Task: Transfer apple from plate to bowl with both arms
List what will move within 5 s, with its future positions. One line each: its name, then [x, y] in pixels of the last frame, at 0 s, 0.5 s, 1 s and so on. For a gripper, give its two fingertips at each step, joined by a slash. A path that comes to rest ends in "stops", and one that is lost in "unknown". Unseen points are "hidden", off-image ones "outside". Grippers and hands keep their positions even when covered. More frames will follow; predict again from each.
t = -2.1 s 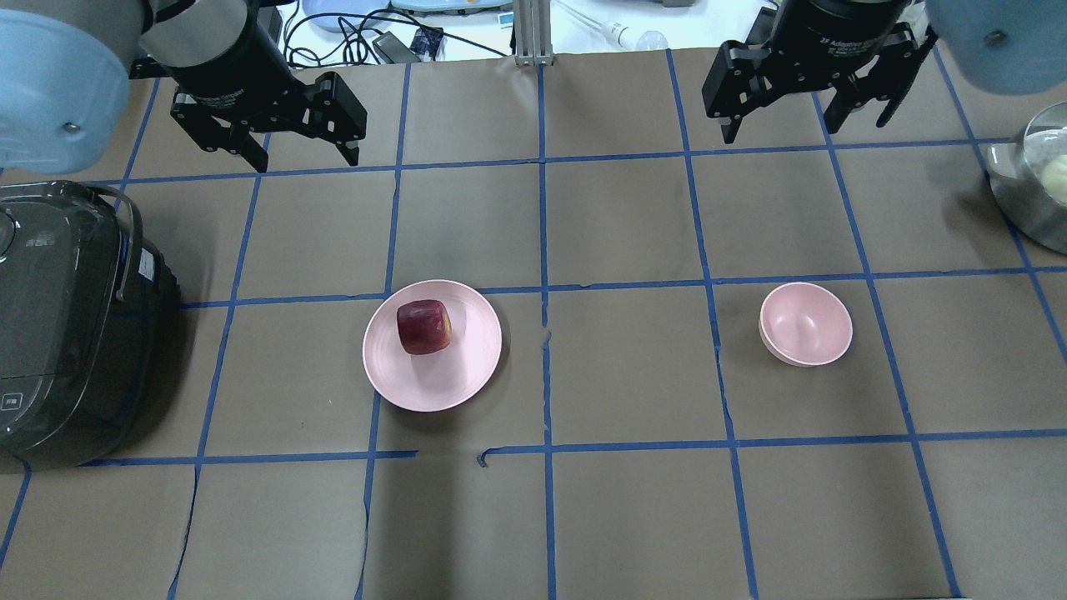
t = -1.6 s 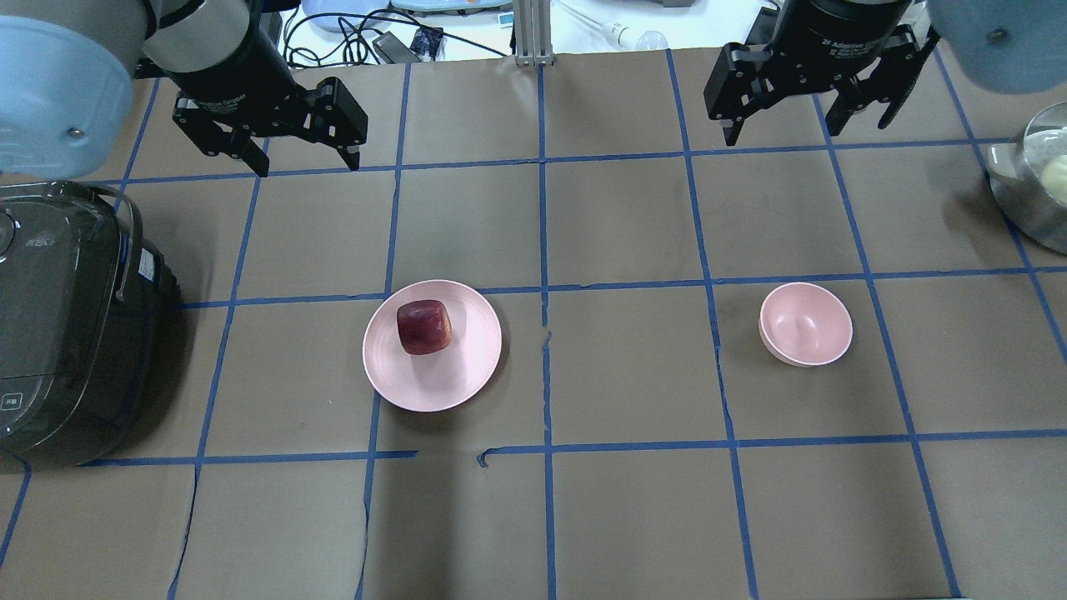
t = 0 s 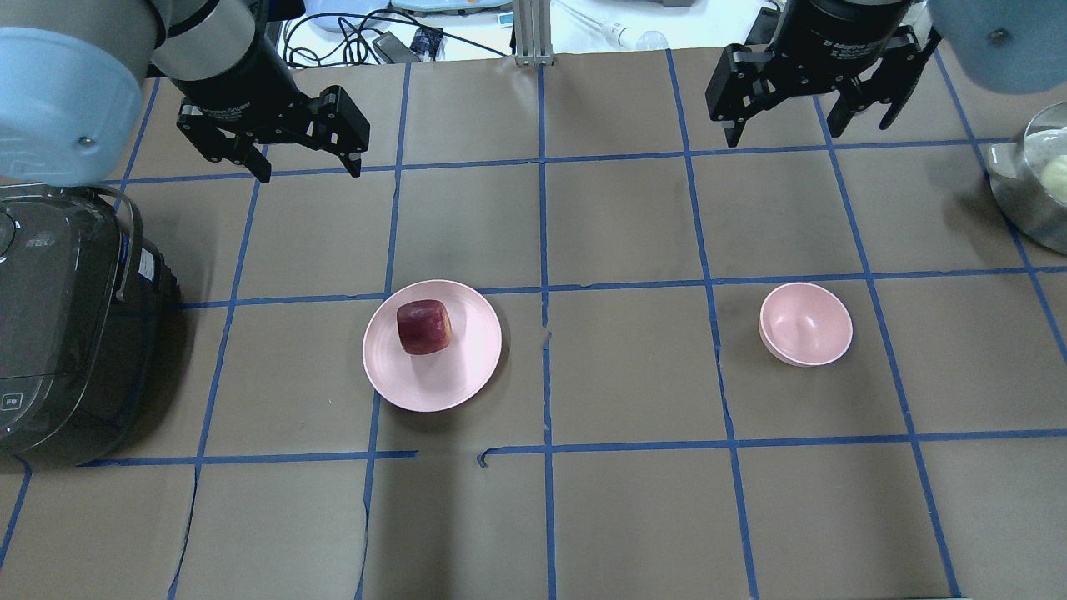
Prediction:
red apple: [423, 327] [423, 327] [423, 327] [419, 328] [410, 330] [413, 318] [425, 286] [454, 276] [482, 266] [514, 271] [540, 283]
small pink bowl: [805, 323] [805, 323] [805, 323] [805, 323] [805, 323] [805, 323] [799, 321] [730, 310] [661, 300] [620, 305] [620, 313]
robot's left gripper: [273, 177]/[355, 170] [311, 201]/[386, 193] [365, 286]/[430, 282] [384, 319]/[444, 315] [391, 325]/[444, 321] [397, 311]/[441, 307] [408, 279]/[453, 274] [418, 273]/[463, 267] [450, 255]/[496, 248] [493, 263]/[541, 257] [522, 280]/[569, 272]
robot's right gripper: [734, 138]/[828, 130] [763, 131]/[856, 122] [905, 123]/[999, 112] [875, 209]/[953, 204] [814, 313]/[877, 308] [810, 329]/[863, 325] [834, 323]/[839, 323] [808, 304]/[812, 304] [706, 293]/[709, 294] [655, 316]/[658, 317] [646, 313]/[679, 319]

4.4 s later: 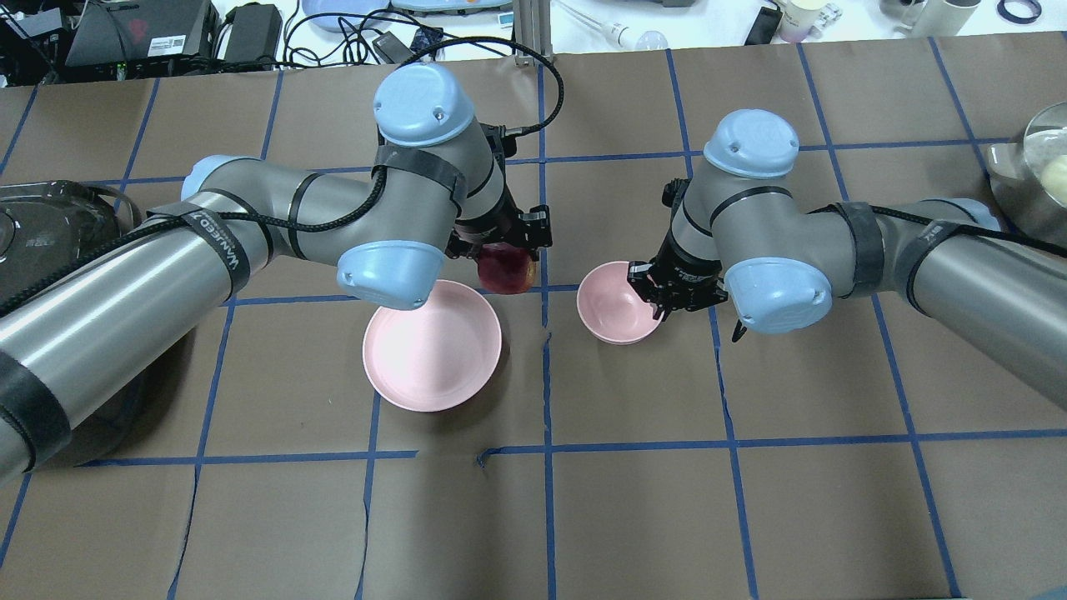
red apple: [507, 267] [534, 283] [558, 284] [586, 293] [609, 304] [619, 314] stops
robot's left gripper: [486, 260]/[534, 253] [514, 278]/[562, 271] [537, 279]/[585, 267] [563, 284]/[609, 266] [586, 303]/[631, 286] [595, 313]/[640, 294] [573, 276]/[634, 250] [450, 238]/[521, 221] [286, 190]/[367, 182] [242, 170]/[327, 159] [243, 171]/[327, 160]
robot's right gripper: [659, 311]/[662, 312] [646, 318]/[668, 322] [687, 280]/[750, 289] [721, 229]/[793, 237] [757, 124]/[854, 130] [766, 106]/[869, 114] [720, 119]/[816, 126] [711, 115]/[806, 122] [706, 103]/[799, 111] stops

